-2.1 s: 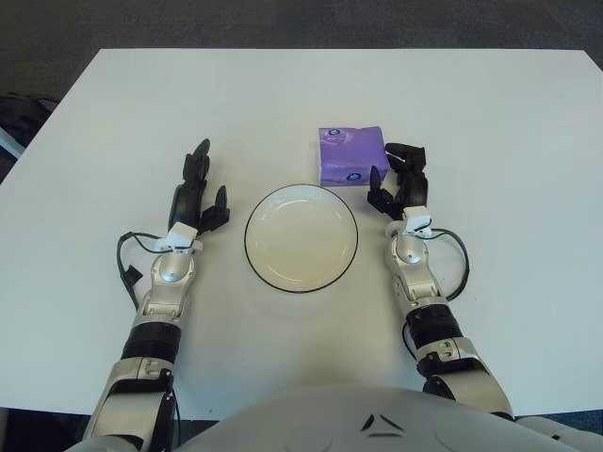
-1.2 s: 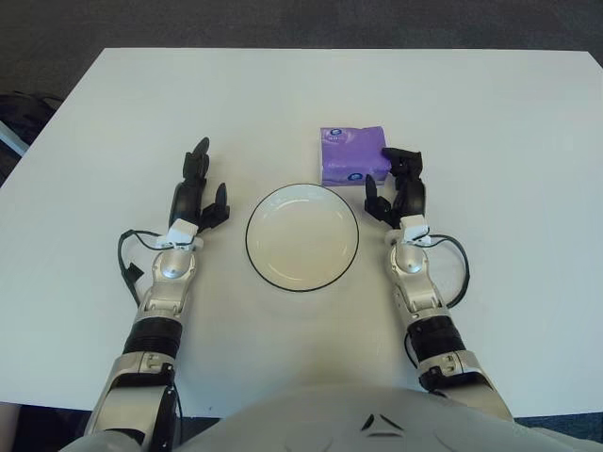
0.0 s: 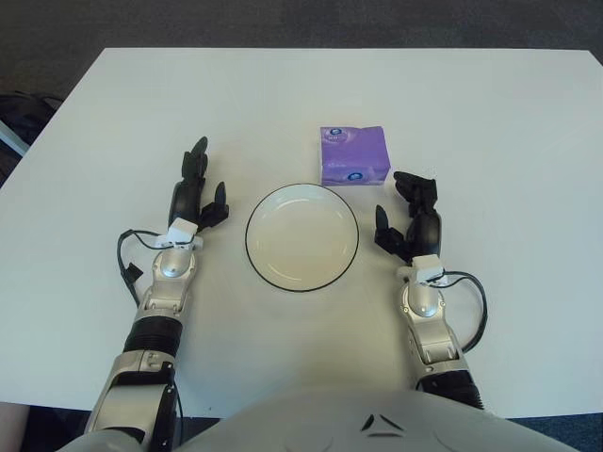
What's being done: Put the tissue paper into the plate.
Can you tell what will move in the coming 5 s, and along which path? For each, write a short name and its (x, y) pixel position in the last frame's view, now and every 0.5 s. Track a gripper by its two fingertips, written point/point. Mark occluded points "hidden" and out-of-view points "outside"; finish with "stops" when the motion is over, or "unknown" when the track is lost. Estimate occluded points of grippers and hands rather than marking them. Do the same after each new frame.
left gripper: (222, 183)/(205, 137) (222, 183)/(205, 137) (222, 177)/(205, 133) (222, 176)/(204, 133) (222, 174)/(204, 131) stops
right gripper: (379, 205)/(395, 175) (390, 197)/(410, 169) (420, 132)/(449, 94) (415, 118)/(449, 63) (398, 108)/(421, 33) (386, 118)/(387, 40) (376, 130)/(363, 51) (368, 144)/(350, 72) (368, 142)/(350, 72) (370, 134)/(354, 61) (373, 126)/(359, 51)

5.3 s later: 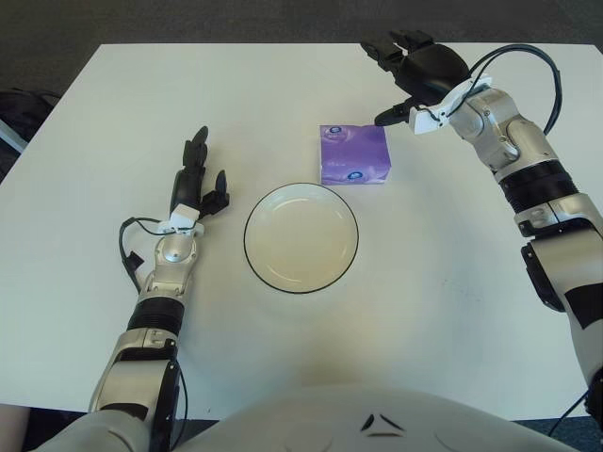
right gripper: (375, 121)/(362, 44) (369, 138)/(350, 59) (363, 155)/(337, 77) (358, 173)/(326, 99) (356, 178)/(325, 107) (355, 183)/(324, 113) (353, 189)/(324, 120) (352, 192)/(324, 124) (350, 186)/(326, 121) (345, 180)/(329, 125) (340, 177)/(332, 135)

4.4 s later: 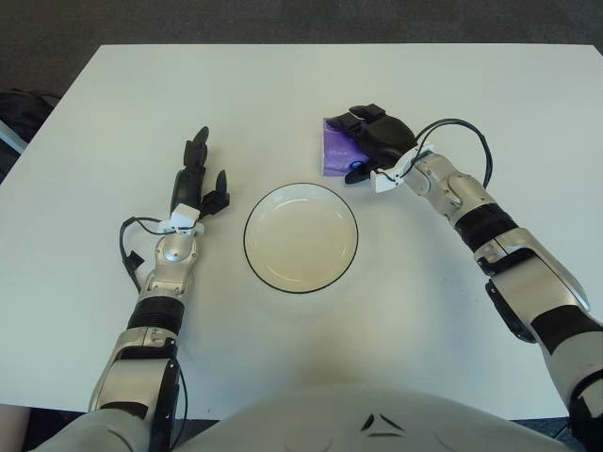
purple tissue pack: (356, 147) (357, 149) (355, 151) (353, 153) (351, 154) (345, 151) (339, 147) (332, 139) (332, 134) (330, 139) (321, 145)
right gripper: (346, 181)/(328, 122) (340, 177)/(333, 135) (340, 178)/(332, 138) (341, 178)/(331, 142) (341, 179)/(330, 145) (340, 173)/(331, 139) (340, 166)/(334, 132) (343, 157)/(339, 122) (344, 151)/(342, 118) (343, 147)/(345, 121) (344, 144)/(348, 120)

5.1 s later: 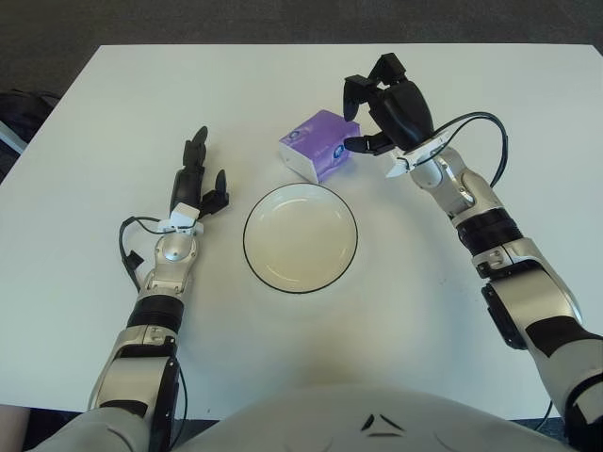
right gripper: (345, 143)/(349, 120) (346, 142)/(349, 119) (346, 148)/(349, 125) (348, 153)/(352, 131) (354, 149)/(340, 109) (357, 143)/(322, 80) (346, 153)/(302, 88) (341, 158)/(292, 94) (334, 166)/(282, 104) (337, 173)/(284, 118) (340, 176)/(285, 121)

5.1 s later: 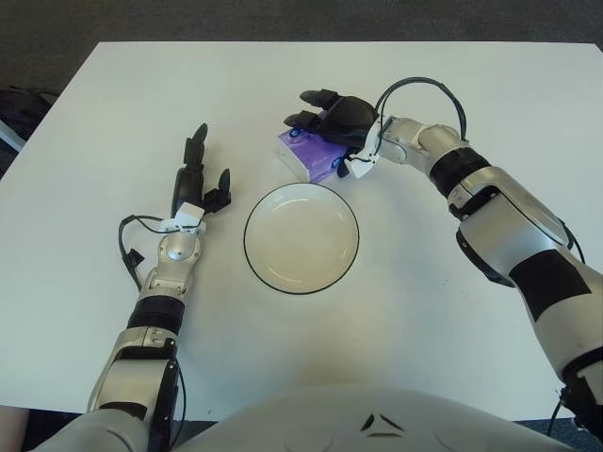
purple tissue pack: (317, 145) (317, 145) (318, 145) (319, 145) (324, 146) (326, 147) (326, 146) (335, 142) (345, 135) (347, 120) (342, 101)
right gripper: (340, 176)/(285, 121) (343, 176)/(287, 121) (346, 176)/(295, 118) (345, 175)/(300, 122) (346, 172)/(310, 127) (346, 173)/(312, 128) (345, 173)/(313, 127) (348, 167)/(324, 121) (353, 160)/(336, 112) (354, 148)/(339, 94) (351, 132)/(336, 72)

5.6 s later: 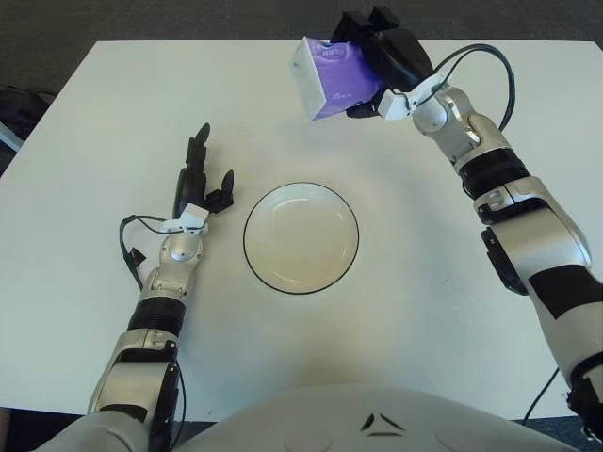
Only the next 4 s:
purple tissue pack: (336, 78) (323, 114) (310, 149) (309, 174) (312, 189) (311, 203) (311, 208) (307, 205) (303, 201)
right gripper: (348, 113)/(333, 45) (343, 146)/(314, 78) (338, 178)/(296, 111) (344, 198)/(290, 138) (351, 209)/(291, 154) (352, 219)/(288, 172) (351, 222)/(288, 176) (345, 223)/(287, 170) (339, 223)/(285, 164)

